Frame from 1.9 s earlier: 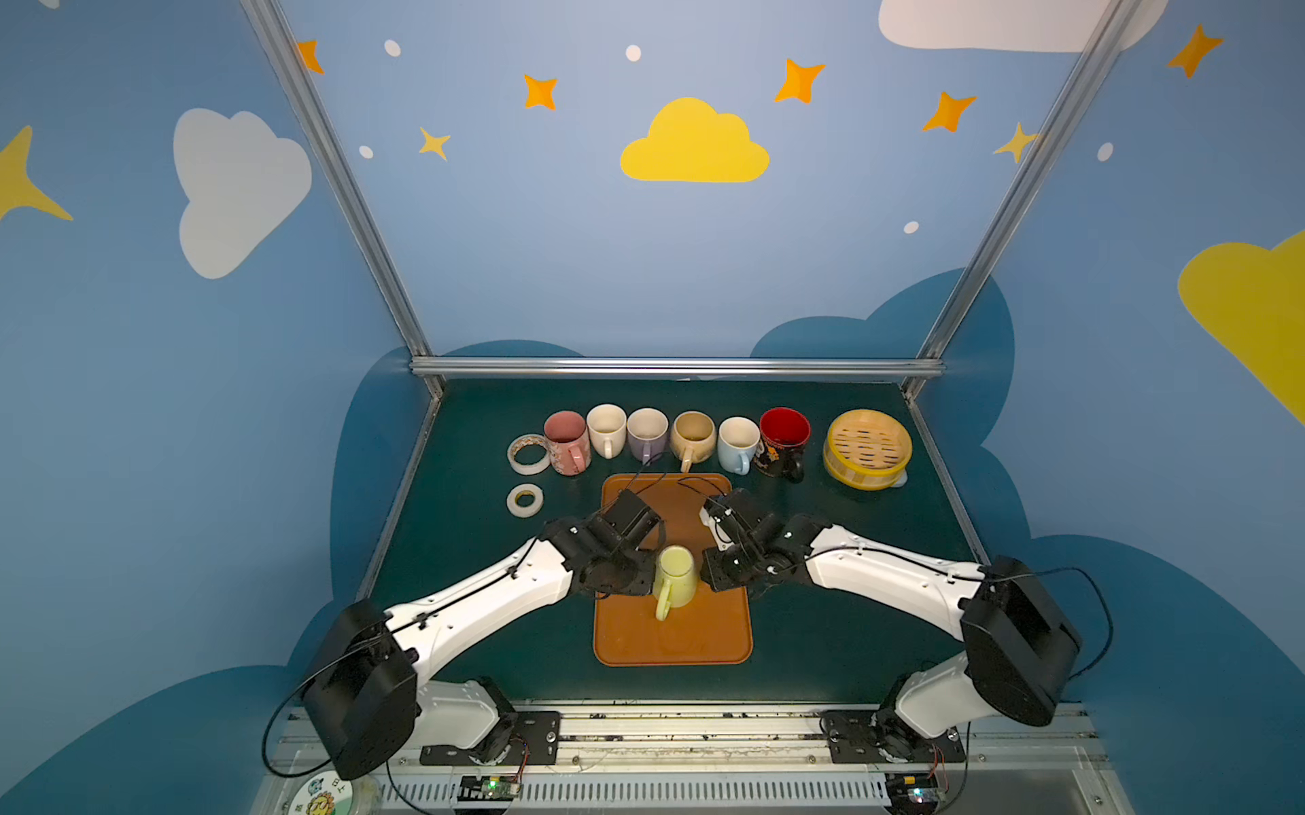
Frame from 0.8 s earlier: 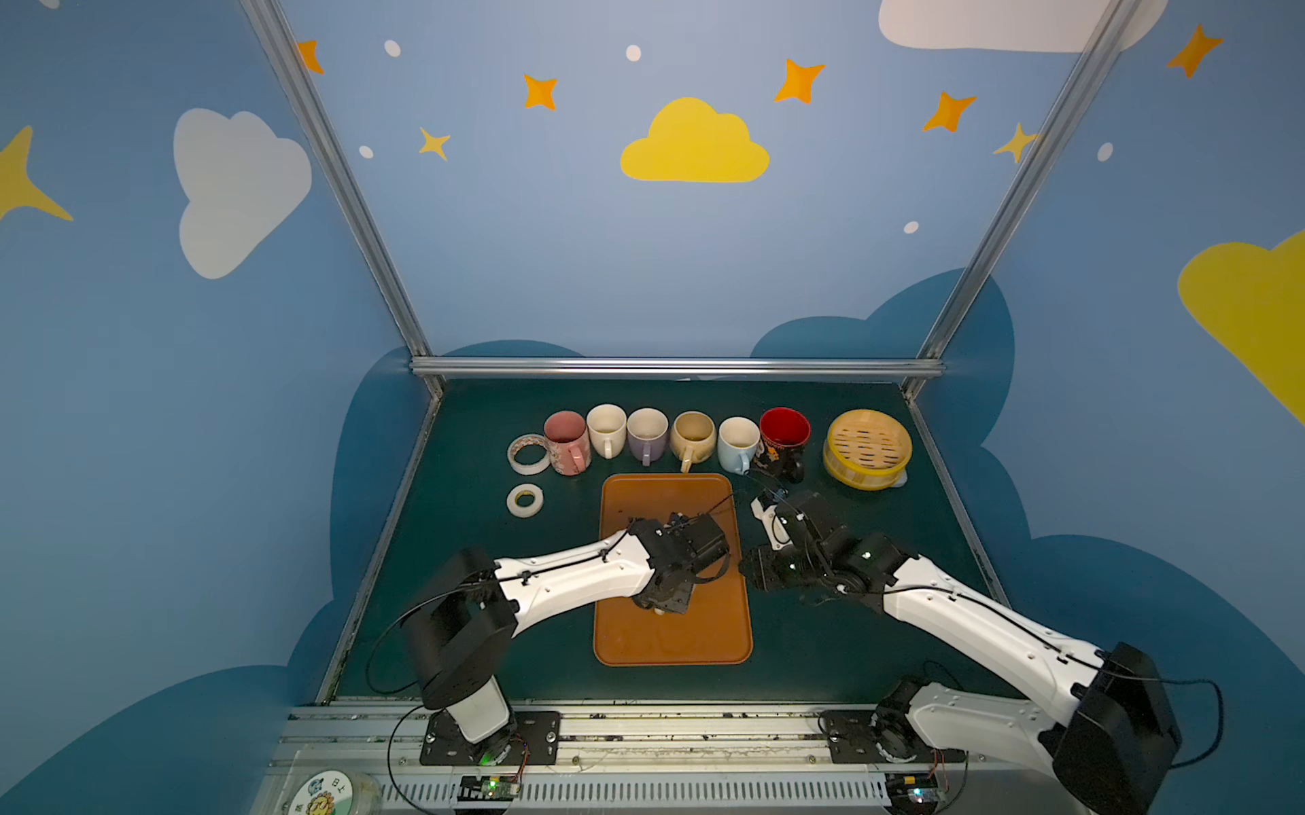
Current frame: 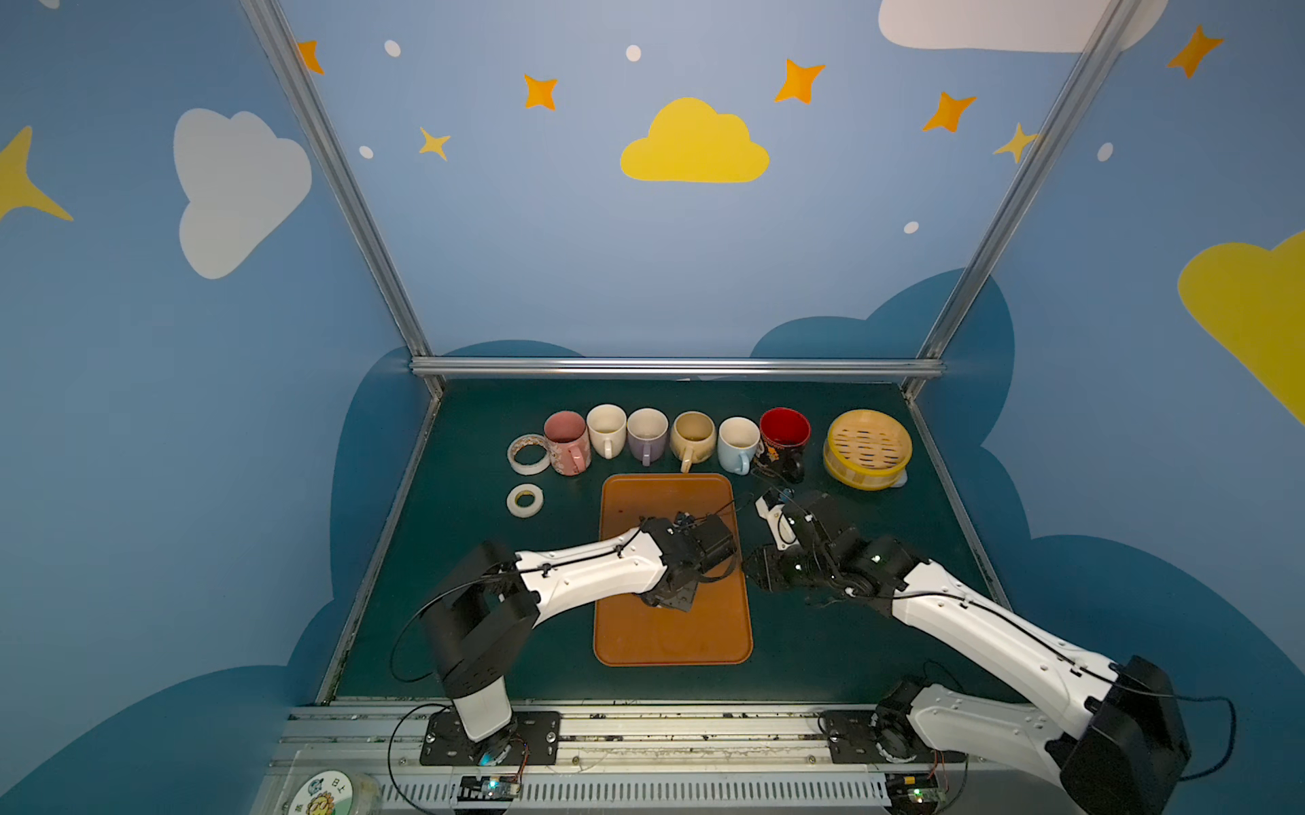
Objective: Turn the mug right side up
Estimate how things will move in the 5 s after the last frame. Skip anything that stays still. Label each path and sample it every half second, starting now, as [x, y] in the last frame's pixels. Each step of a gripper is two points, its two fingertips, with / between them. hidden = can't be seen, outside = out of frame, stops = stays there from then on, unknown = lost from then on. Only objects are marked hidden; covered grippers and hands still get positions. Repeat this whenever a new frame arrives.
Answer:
light green mug: hidden [671, 573] [673, 521] [675, 469] [672, 432] [664, 419] [666, 419] [666, 421] [665, 423] [668, 429] [680, 469]
left gripper: [657, 603]/[675, 607] [650, 597]/[669, 599] [661, 552]/[673, 547] [671, 506]/[678, 495] [683, 468]/[690, 447] [683, 441]/[692, 425] [686, 438]/[694, 423] [687, 441]/[695, 426] [687, 444]/[695, 429] [689, 449]/[697, 433] [675, 463]/[683, 436]
right gripper: [757, 585]/[752, 560] [761, 589]/[757, 564] [749, 560]/[741, 537] [738, 531]/[725, 509] [731, 490]/[714, 466] [704, 502]/[705, 478] [684, 488]/[695, 468] [681, 479]/[692, 460] [681, 474]/[691, 455] [684, 471]/[693, 456] [697, 490]/[705, 478]

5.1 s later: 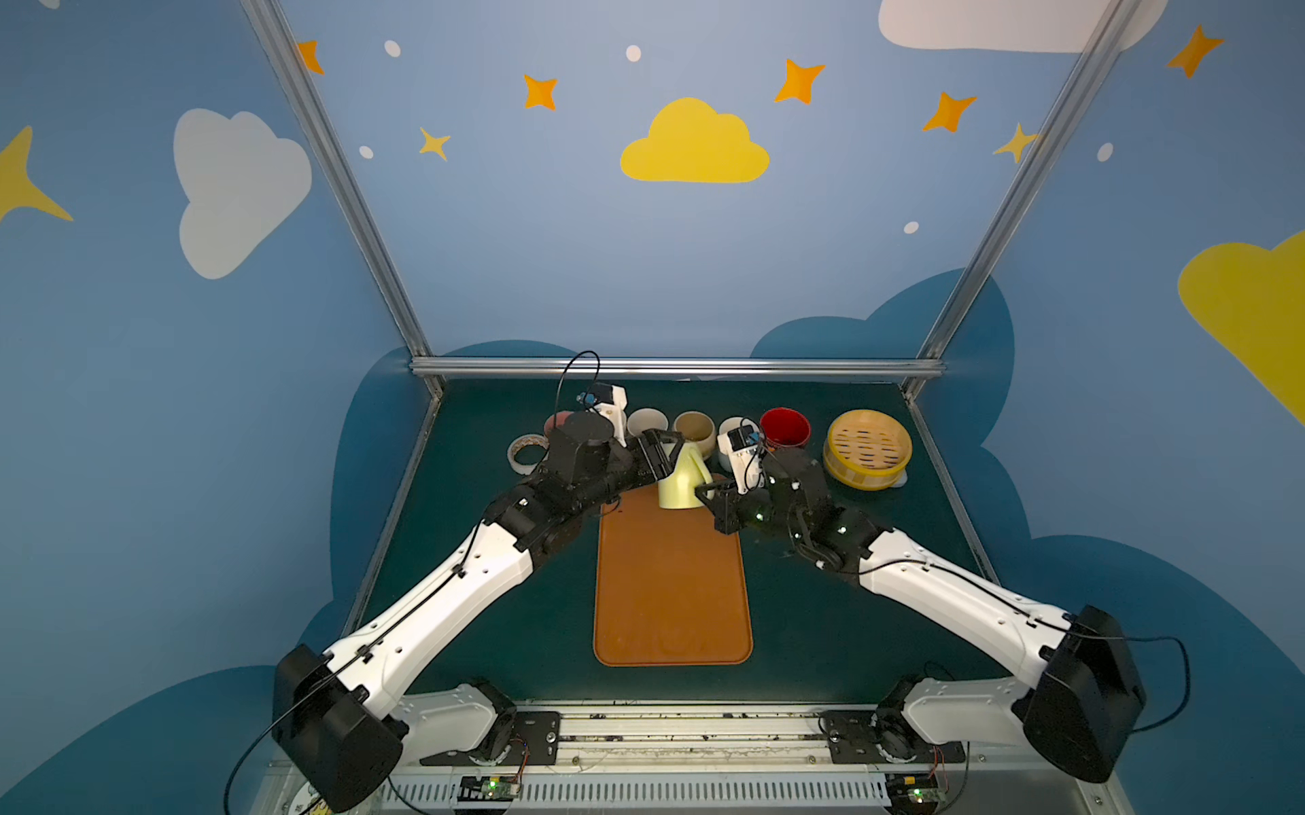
light green mug: [683, 479] [724, 489] [788, 533] [824, 540] [755, 535] [703, 537] [694, 535] [689, 538] [694, 540] [702, 542] [716, 546]
left gripper: [671, 467]/[679, 436] [628, 538]/[642, 499] [609, 579]/[625, 537] [602, 601]/[620, 557] [618, 586]/[638, 544] [655, 522]/[681, 489] [669, 511]/[704, 495] [677, 511]/[712, 503] [685, 517]/[720, 511] [693, 515]/[721, 511] [700, 520]/[720, 515]
right gripper: [699, 495]/[708, 483] [740, 493]/[746, 479] [781, 520]/[792, 511] [801, 534]/[814, 522] [763, 536]/[772, 524] [728, 534]/[736, 522] [723, 528]/[731, 515] [720, 528]/[728, 515] [723, 525]/[730, 513] [728, 522]/[733, 510] [734, 517]/[734, 504]

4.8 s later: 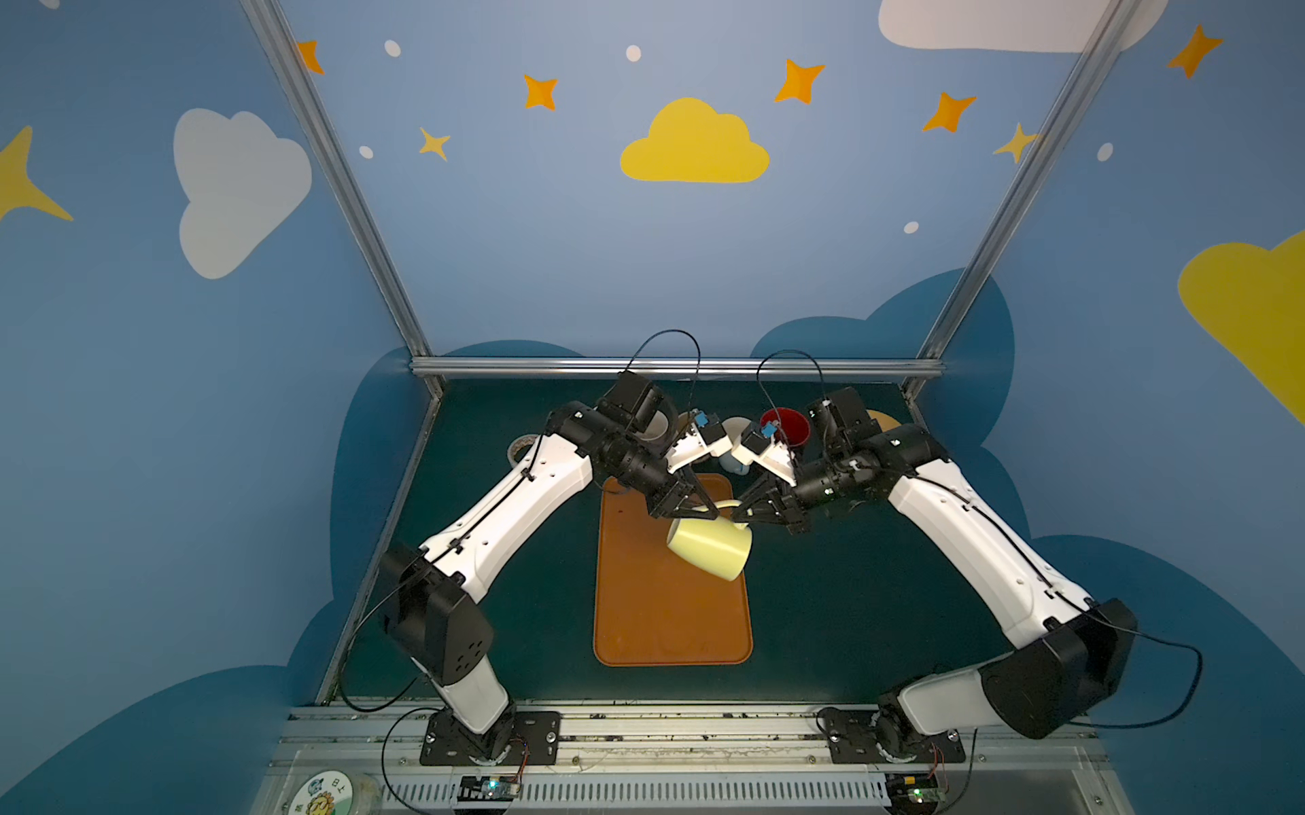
light green mug: [710, 544] [727, 549] [744, 554] [748, 539] [753, 524] [778, 512] [805, 509] stops
left gripper: [697, 515]/[720, 511] [703, 527]/[721, 521] [710, 538]/[722, 530] [716, 533]/[727, 522] [723, 528]/[732, 514] [747, 522]/[754, 508] [776, 519]/[782, 507] [774, 524]/[780, 505] [741, 524]/[749, 503] [668, 516]/[680, 501] [595, 508]/[610, 500]
right gripper: [734, 518]/[736, 505] [733, 517]/[731, 503] [732, 515]/[726, 501] [765, 517]/[756, 496] [798, 519]/[785, 491] [828, 510]/[836, 489] [843, 503]/[875, 490] [840, 503]/[872, 491] [841, 507]/[872, 496] [848, 517]/[875, 507] [854, 526]/[879, 519]

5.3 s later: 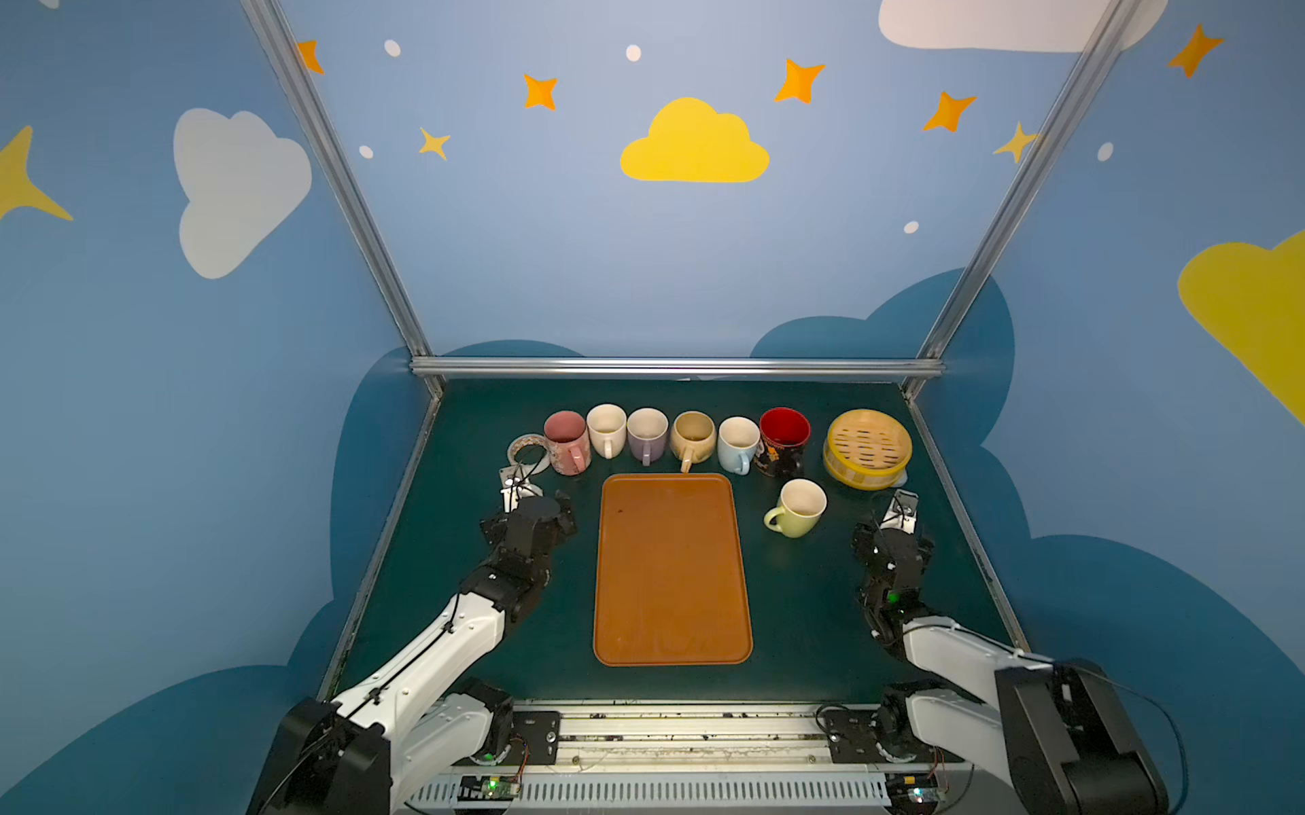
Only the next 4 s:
left gripper: [551, 503]/[569, 499] [508, 507]/[530, 503] [520, 501]/[543, 497] [522, 501]/[544, 497] [521, 500]/[544, 496] [519, 499]/[541, 492] [521, 506]/[544, 499] [524, 513]/[547, 505] [526, 518]/[548, 509]
right gripper: [858, 532]/[881, 526] [830, 534]/[850, 528] [832, 504]/[852, 498] [830, 509]/[850, 502] [830, 512]/[851, 506] [832, 507]/[852, 501] [832, 518]/[852, 511] [832, 528]/[852, 520] [832, 534]/[852, 526]

